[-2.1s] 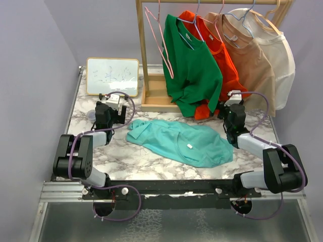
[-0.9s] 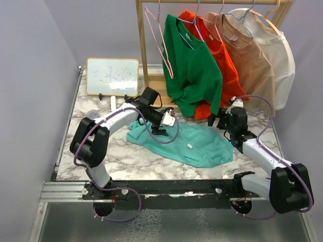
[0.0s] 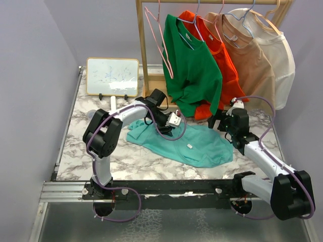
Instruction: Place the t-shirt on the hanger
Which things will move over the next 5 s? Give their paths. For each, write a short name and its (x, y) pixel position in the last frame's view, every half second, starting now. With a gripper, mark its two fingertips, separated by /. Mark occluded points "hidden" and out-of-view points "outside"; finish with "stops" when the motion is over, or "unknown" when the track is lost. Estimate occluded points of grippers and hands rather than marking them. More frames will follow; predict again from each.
teal t-shirt: (183, 142) (183, 142) (181, 141) (177, 139) stops
robot's left gripper: (175, 129)/(172, 136) (173, 134)/(173, 134) (169, 127)/(169, 128) (161, 126)/(161, 126) stops
robot's right gripper: (209, 119)/(225, 121) (208, 121)/(224, 123) (208, 122)/(224, 124) (213, 111)/(230, 113) (221, 72)/(240, 73) (199, 43)/(215, 41) (168, 40)/(185, 36) (163, 45)/(180, 41) (157, 50)/(171, 46) (163, 47)/(167, 46) (165, 44)/(166, 44)

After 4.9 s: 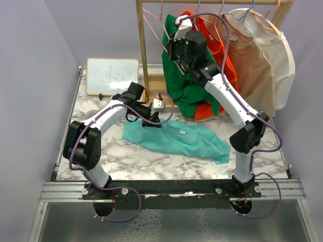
teal t-shirt: (176, 139) (176, 139) (175, 139) (173, 136) (170, 134) (167, 132) stops
pink wire hanger: (164, 37) (167, 31) (172, 41) (182, 70) (193, 93) (193, 110) (192, 118) (192, 121) (191, 124) (187, 126) (183, 130)
robot's left gripper: (162, 126)/(162, 127) (162, 127)/(162, 127) (162, 126)/(162, 126) (159, 121)/(159, 121) (154, 117)/(155, 117) (151, 114)/(151, 114) (151, 114)/(151, 115) (151, 115)/(151, 115) (151, 114)/(151, 115) (151, 118)/(151, 118) (150, 119)/(150, 119)
robot's right gripper: (165, 46)/(166, 45) (167, 36)/(168, 36) (176, 47)/(176, 46) (186, 67)/(187, 67) (201, 101)/(201, 101) (198, 121)/(199, 121) (197, 128)/(197, 127) (199, 130)/(200, 129) (197, 134)/(198, 134) (190, 134)/(190, 133) (187, 137)/(187, 137)

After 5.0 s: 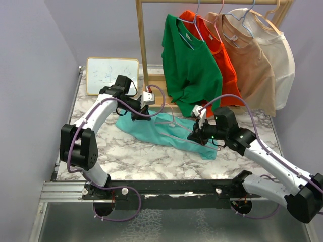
pink wire hanger: (184, 130) (179, 125) (175, 123) (173, 121) (172, 120) (170, 119) (169, 117) (164, 120) stops
robot's left gripper: (150, 119)/(150, 119) (152, 115)/(152, 116) (156, 111)/(156, 111) (160, 109)/(160, 110) (161, 108)/(161, 110) (161, 110)/(161, 112) (159, 115)/(159, 116) (155, 118)/(155, 118) stops
robot's right gripper: (187, 137)/(187, 137) (180, 131)/(180, 131) (176, 128)/(177, 128) (174, 128)/(174, 127) (173, 127)/(173, 127) (171, 127)/(171, 126) (168, 127)/(173, 116) (173, 111)/(184, 102) (175, 127)/(183, 121) (178, 128)/(185, 123) (180, 132)/(187, 128)

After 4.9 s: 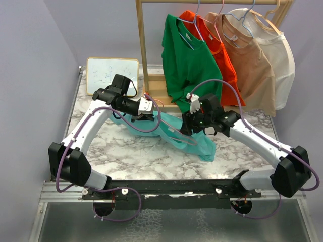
teal t-shirt: (167, 130) (167, 130) (166, 130) (164, 130) (163, 128) (163, 126) (164, 124) (162, 126) (159, 129) (155, 126) (155, 123)
pink wire hanger: (164, 123) (164, 122) (161, 117) (159, 116) (159, 113) (159, 112) (159, 111) (156, 115) (152, 117) (150, 113) (150, 110)
robot's left gripper: (155, 119)/(155, 119) (155, 119)/(155, 119) (152, 113)/(152, 114) (151, 112)/(151, 112) (149, 110)/(150, 111) (152, 106)/(152, 107) (154, 107)/(154, 108) (151, 115)/(150, 116) (146, 115)/(146, 116) (145, 108)/(145, 109) (146, 107)/(145, 108)
robot's right gripper: (180, 132)/(187, 128) (185, 131)/(186, 131) (192, 135)/(193, 134) (193, 134)/(193, 134) (195, 129)/(195, 128) (189, 115)/(189, 115) (183, 110)/(184, 110) (183, 113)/(184, 113) (181, 120)/(181, 120) (175, 118)/(175, 118) (169, 112)/(169, 111)

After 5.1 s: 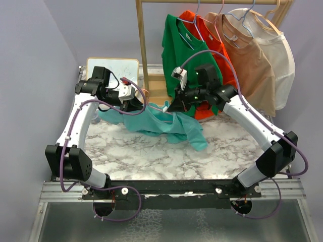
teal t-shirt: (155, 123) (158, 123) (160, 123) (160, 123) (159, 123) (159, 123) (159, 123) (160, 123) stops
robot's right gripper: (167, 110)/(168, 110) (167, 115)/(171, 109) (178, 113)/(187, 103) (195, 115)/(203, 106) (197, 127)/(202, 118) (191, 123)/(193, 116) (187, 120)/(187, 118) (181, 117)/(181, 114) (177, 116)/(178, 113) (173, 116)/(173, 114) (173, 114)/(173, 113)

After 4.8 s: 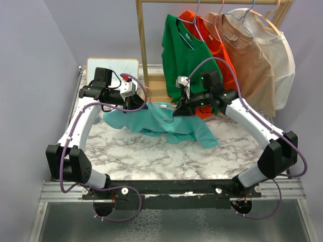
teal t-shirt: (161, 123) (163, 123) (164, 123) (170, 117) (179, 104) (189, 90) (185, 87) (178, 78) (174, 74) (170, 78) (169, 81)
pink wire hanger: (153, 109) (154, 108) (156, 106) (164, 92) (179, 68) (198, 49) (190, 41) (182, 32) (177, 28) (167, 33) (161, 36)
robot's left gripper: (150, 106)/(149, 107) (147, 109)/(146, 112) (141, 97)/(142, 115) (132, 78)/(137, 96) (128, 72)/(134, 90) (129, 76)/(135, 93) (129, 79)/(135, 95) (130, 81)/(135, 97) (130, 82)/(136, 98) (130, 83)/(136, 99) (129, 85)/(136, 100)
robot's right gripper: (172, 114)/(172, 113) (176, 113)/(176, 112) (179, 111)/(179, 110) (184, 100)/(185, 99) (202, 80)/(203, 79) (222, 58)/(224, 58) (206, 54)/(207, 54) (199, 41)/(201, 41) (192, 39)/(193, 39) (181, 45)/(182, 45) (169, 54)/(186, 47)

